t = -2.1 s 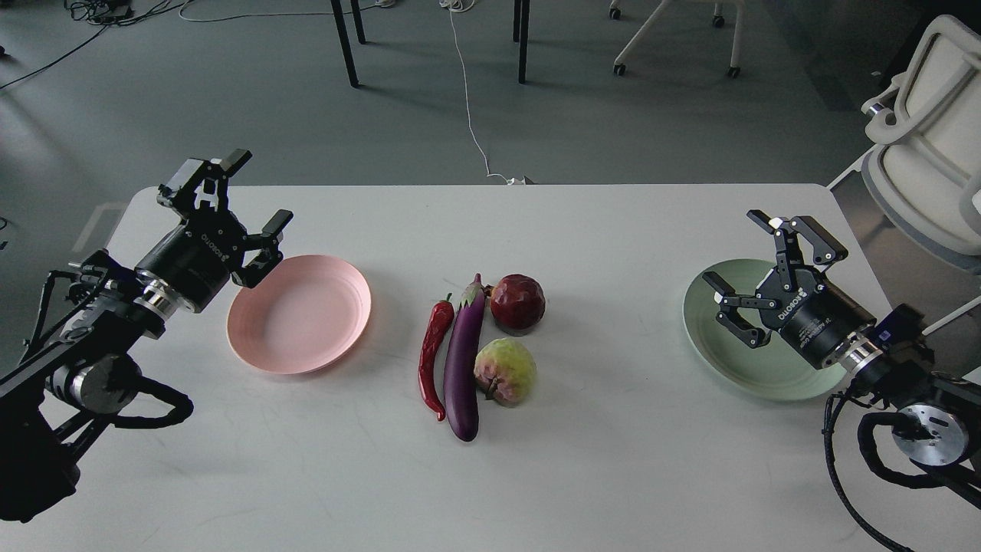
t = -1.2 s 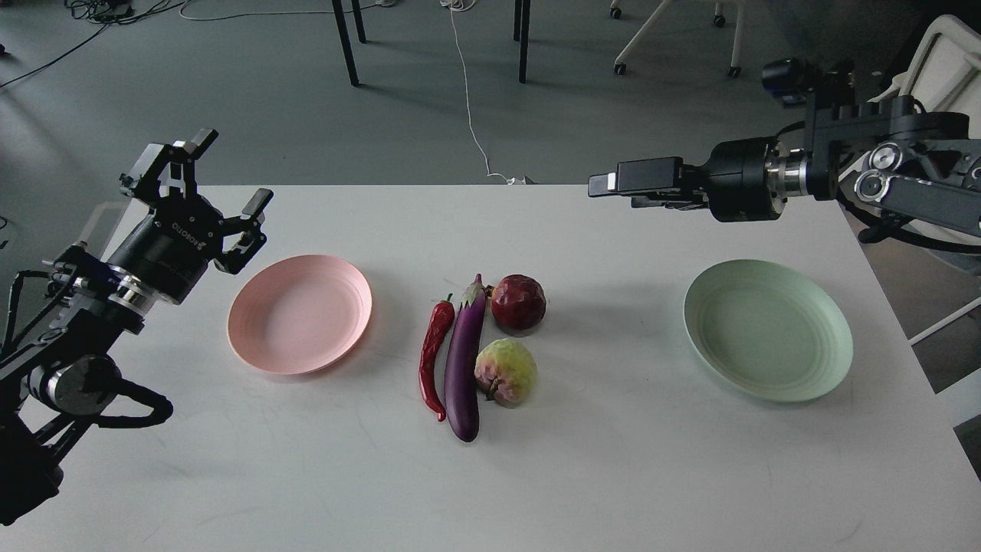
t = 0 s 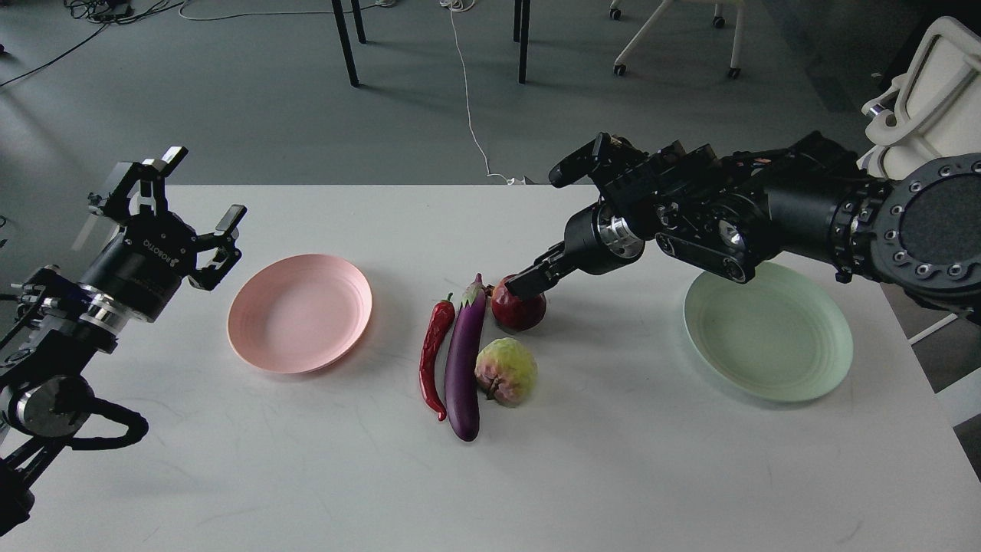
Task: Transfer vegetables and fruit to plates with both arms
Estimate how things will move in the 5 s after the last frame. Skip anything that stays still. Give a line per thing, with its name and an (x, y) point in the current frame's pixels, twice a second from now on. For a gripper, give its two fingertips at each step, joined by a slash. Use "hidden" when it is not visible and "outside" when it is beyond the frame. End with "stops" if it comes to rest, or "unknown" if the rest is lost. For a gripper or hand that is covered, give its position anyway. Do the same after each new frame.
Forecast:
dark red pomegranate: (518, 302) (518, 302) (518, 302) (517, 302) (530, 287) (547, 268) (718, 246) (779, 299) (787, 330) (787, 360) (796, 359)
robot's left gripper: (185, 152)/(243, 206) (175, 150)/(234, 205) (170, 149)/(229, 204) (162, 143)/(222, 199) (155, 141)/(215, 198) (149, 136)/(210, 193) (154, 135)/(217, 192) (161, 139)/(223, 196) (160, 138)/(222, 195) (153, 140)/(215, 196) (151, 139)/(213, 196)
robot's right gripper: (513, 290)/(554, 259) (518, 296)/(558, 267) (513, 305)/(553, 277) (507, 305)/(546, 278) (516, 298)/(535, 285) (515, 279)/(534, 265) (736, 257)/(756, 239) (763, 297)/(805, 264) (627, 286)/(662, 250) (503, 357)/(532, 312) (487, 377)/(514, 331)

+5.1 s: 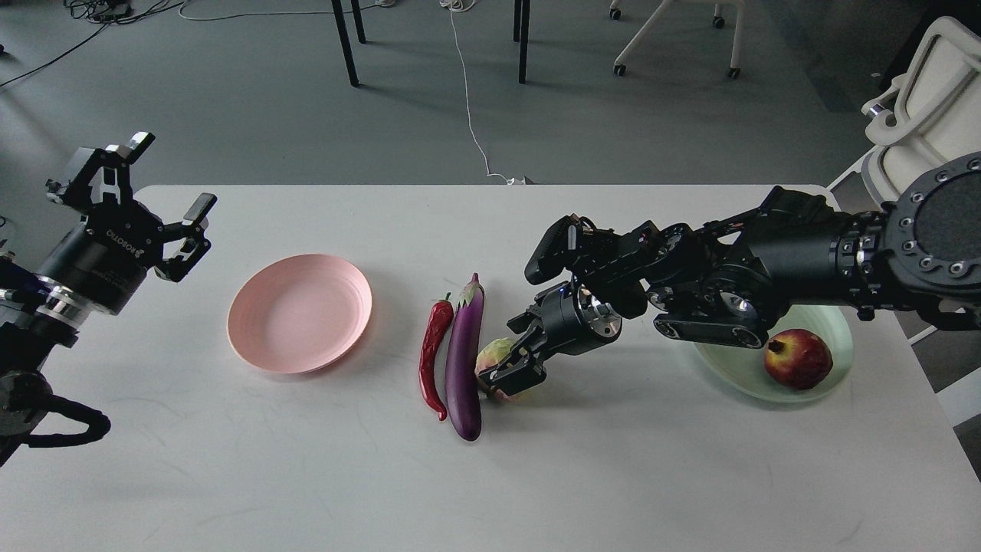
green and pink round fruit: (506, 371) (507, 369) (536, 337) (608, 258) (748, 277) (779, 309) (777, 315) stops
robot's left gripper: (151, 139)/(213, 196) (146, 137)/(208, 195) (144, 137)/(207, 194) (141, 138)/(204, 195) (156, 140)/(216, 197) (178, 142)/(229, 200) (215, 125)/(244, 183) (359, 147)/(351, 186) (521, 265)/(483, 246) (505, 315)/(466, 280) (490, 354)/(449, 323)
robot's right gripper: (486, 380)/(512, 334) (493, 375)/(510, 342) (494, 366)/(505, 346) (613, 248)/(628, 229) (751, 283)/(773, 264) (756, 306)/(798, 275) (651, 212)/(687, 223) (725, 126)/(691, 187) (819, 151)/(781, 209) (846, 148)/(805, 207) (849, 147)/(809, 207)

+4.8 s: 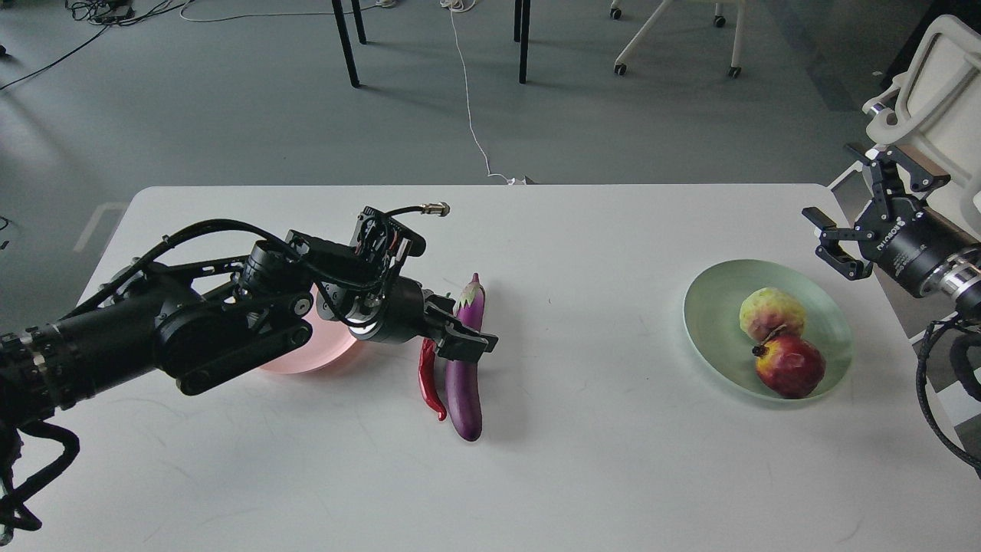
purple eggplant: (463, 359) (463, 359) (453, 338) (433, 300) (413, 261) (307, 286) (258, 318) (267, 319) stops
robot's left gripper: (490, 348)/(450, 317) (491, 350)/(451, 322) (482, 360)/(464, 346) (506, 337)/(500, 334) (447, 237)/(440, 236) (303, 287)/(283, 284) (284, 284)/(237, 280) (396, 325)/(351, 310) (442, 358)/(397, 343) (431, 355)/(386, 342) (439, 357)/(394, 345)

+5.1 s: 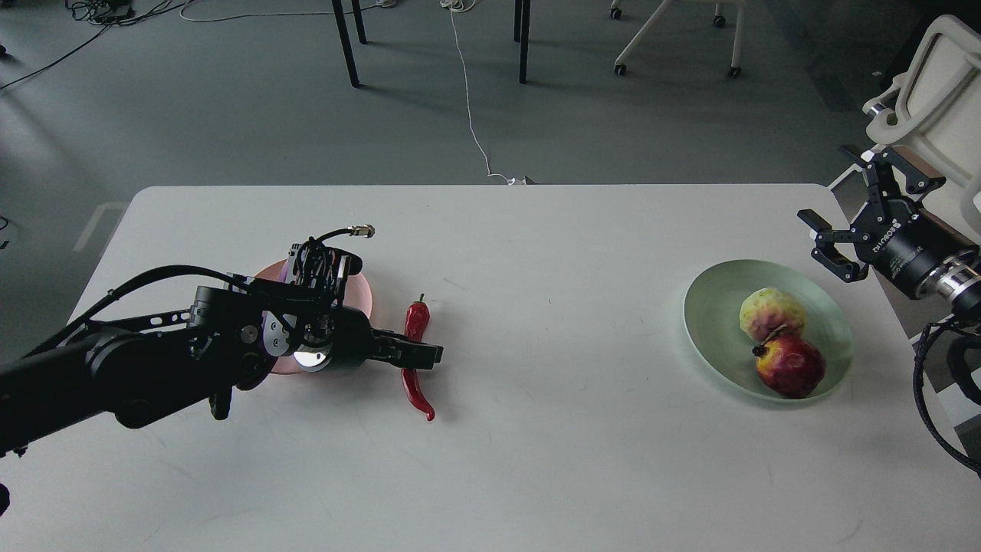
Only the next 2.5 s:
red chili pepper: (414, 357) (416, 356) (425, 336) (361, 281) (322, 321) (328, 321)
robot's left gripper: (437, 360)/(391, 348) (428, 363)/(414, 359) (440, 338)/(430, 334) (354, 288)/(339, 284) (346, 277)/(295, 270) (358, 41)/(339, 93)
robot's right gripper: (844, 150)/(804, 209) (844, 154)/(804, 213) (843, 160)/(804, 218) (843, 160)/(803, 218) (843, 158)/(803, 217) (841, 75)/(794, 140)

